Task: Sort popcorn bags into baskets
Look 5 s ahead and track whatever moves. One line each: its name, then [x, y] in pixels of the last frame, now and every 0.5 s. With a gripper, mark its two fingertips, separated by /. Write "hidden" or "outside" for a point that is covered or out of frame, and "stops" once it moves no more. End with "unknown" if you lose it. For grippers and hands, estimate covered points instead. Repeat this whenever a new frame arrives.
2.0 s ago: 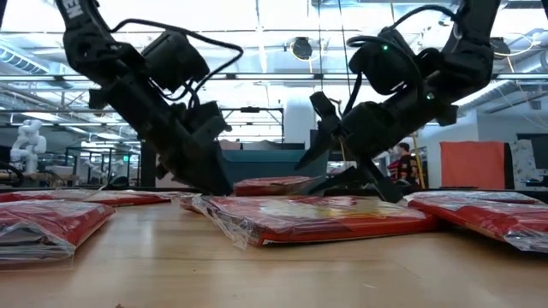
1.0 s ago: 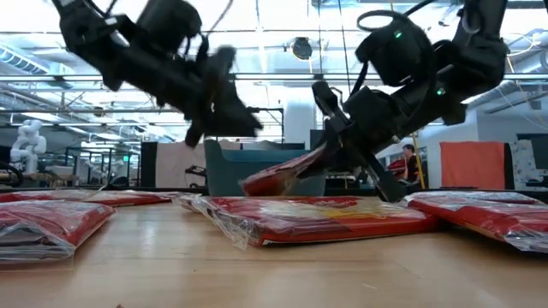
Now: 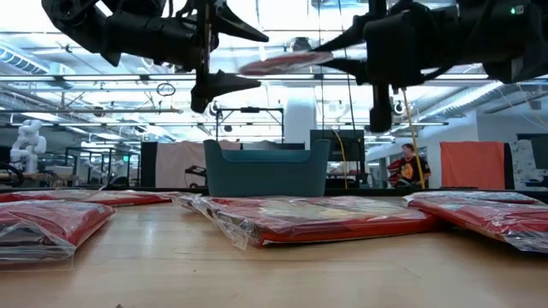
red popcorn bag: [285, 63] [280, 62] [274, 62] [273, 55] [270, 51] [277, 33] [276, 31] [289, 71] [278, 94] [277, 103] [267, 128]
robot's left gripper: [261, 84]/[268, 41] [266, 66]/[269, 32] [268, 66]/[271, 42] [271, 50]/[271, 47] [269, 42]/[269, 39] [277, 31]/[277, 29] [274, 27]/[274, 26] [288, 66]/[289, 65] [278, 90]/[278, 90] [277, 99]/[277, 98] [268, 122]/[268, 122]
robot's right gripper: [308, 60]/[308, 60] [301, 62]/[301, 62] [295, 64]/[295, 63] [294, 73]/[294, 68] [293, 82]/[292, 58] [304, 81]/[308, 64] [313, 76]/[319, 70] [323, 92]/[323, 90] [375, 91]/[372, 92] [383, 108]/[382, 108] [379, 109]/[379, 109]

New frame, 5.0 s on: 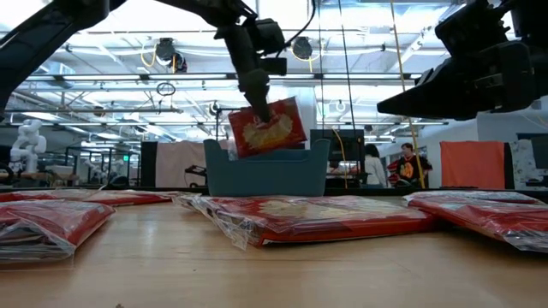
red popcorn bag: [267, 128] [266, 145] [265, 156] hidden hidden hidden hidden hidden [264, 162] [261, 144] [264, 126]
robot's left gripper: [268, 122]/[268, 122] [268, 138]/[268, 138] [265, 152]/[265, 152] [271, 151]/[270, 153] [271, 152]/[270, 153] [276, 177]/[273, 182] [272, 187]/[272, 189] [271, 182]/[271, 182] [273, 148]/[273, 148] [271, 128]/[271, 128] [269, 84]/[269, 84]
robot's right gripper: [379, 109]/[379, 109] [380, 112]/[380, 112] [380, 113]/[380, 113] [380, 113]/[380, 113] [380, 113]/[380, 113] [380, 114]/[380, 114] [373, 116]/[373, 116] [373, 116]/[373, 116] [372, 117]/[372, 117] [349, 88]/[349, 88] [318, 68]/[324, 66]

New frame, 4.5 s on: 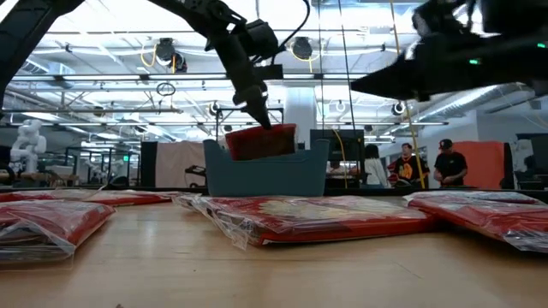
red popcorn bag: [261, 144] [264, 126] [267, 108] [270, 94] [272, 95] [273, 96] [275, 99] [276, 98] [275, 90] [274, 85] [274, 111]
robot's left gripper: [271, 128]/[271, 128] [269, 84]/[269, 84] [271, 69]/[271, 69] [274, 67]/[273, 67] [276, 74]/[275, 73] [275, 78]/[274, 77] [275, 101]/[273, 101] [275, 92]/[275, 92] [268, 92]/[268, 92] [267, 76]/[267, 76] [273, 105]/[273, 104]
robot's right gripper: [349, 88]/[349, 88] [318, 68]/[324, 66] [295, 87]/[297, 85] [291, 94]/[291, 94] [293, 95]/[294, 95] [294, 93]/[294, 93] [293, 92]/[294, 92] [294, 89]/[294, 90] [328, 74]/[331, 80] [359, 82]/[358, 89] [366, 70]/[362, 77]

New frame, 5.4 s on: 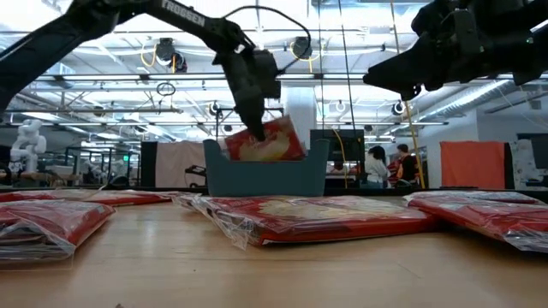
red popcorn bag: [265, 147] [260, 158] hidden hidden hidden hidden hidden hidden hidden hidden hidden
robot's left gripper: [263, 142]/[263, 142] [259, 153]/[259, 152] [262, 155]/[262, 154] [274, 154]/[274, 152] [275, 176]/[275, 176] [271, 183]/[271, 183] [274, 162]/[274, 162] [273, 114]/[273, 114] [303, 67]/[303, 66] [298, 55]/[298, 53] [292, 61]/[292, 60]
robot's right gripper: [368, 70]/[364, 77] [368, 72]/[364, 78] [368, 72]/[364, 78] [373, 72]/[367, 79] [373, 72]/[367, 79] [369, 73]/[365, 79] [369, 73]/[365, 79] [385, 123]/[385, 129] [431, 143]/[431, 141] [439, 186]/[430, 175] [434, 201]/[428, 192]

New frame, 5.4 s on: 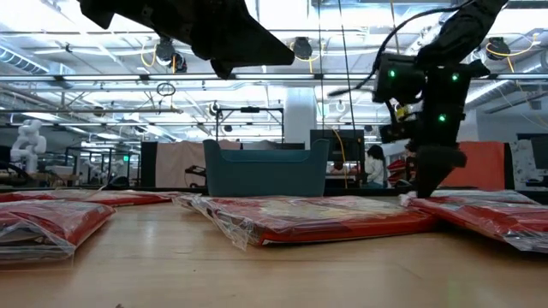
red popcorn bag: [467, 198] [457, 201] [454, 201] [450, 200] [438, 201] [432, 201] [432, 201] [421, 201] [410, 195] [402, 186] [396, 177]
robot's left gripper: [291, 60]/[291, 59] [292, 75]/[292, 74] [291, 75]/[292, 71] [291, 78]/[293, 74] [313, 117]/[316, 115] [321, 163]/[324, 164] [322, 160]/[326, 160] [322, 160]/[325, 160] [322, 159]/[326, 159] [341, 128]/[343, 132] [372, 148]/[380, 171]
robot's right gripper: [420, 201]/[420, 201] [413, 174]/[413, 174] [442, 184]/[433, 177] [451, 205]/[448, 201] [426, 196]/[426, 196] [448, 188]/[447, 188] [506, 190]/[495, 186] [489, 215]/[485, 210] [461, 201]/[461, 201] [432, 168]/[432, 168] [415, 159]/[415, 159]

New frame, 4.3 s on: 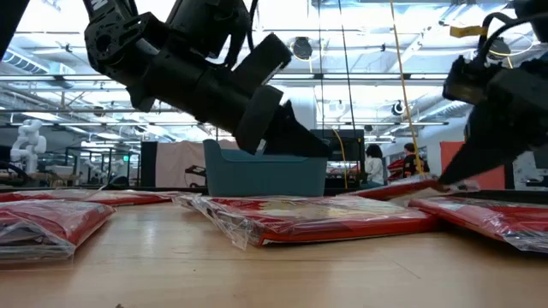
red popcorn bag: [405, 189] [398, 181] [392, 172] [372, 147] [332, 98] [307, 65] [281, 32] [279, 10] [312, 3] [324, 2] [331, 13]
robot's left gripper: [328, 147]/[331, 149] [366, 120]/[374, 137] [367, 169]/[372, 185] [368, 147]/[370, 150] [329, 84]/[330, 83] [266, 33]/[267, 31] outside outside outside outside outside
robot's right gripper: [443, 178]/[443, 178] [420, 162]/[420, 162] [404, 150]/[404, 150] [388, 86]/[387, 93] [386, 53]/[386, 64] [386, 67]/[386, 77] [373, 71]/[374, 80] outside outside/[345, 3] outside outside

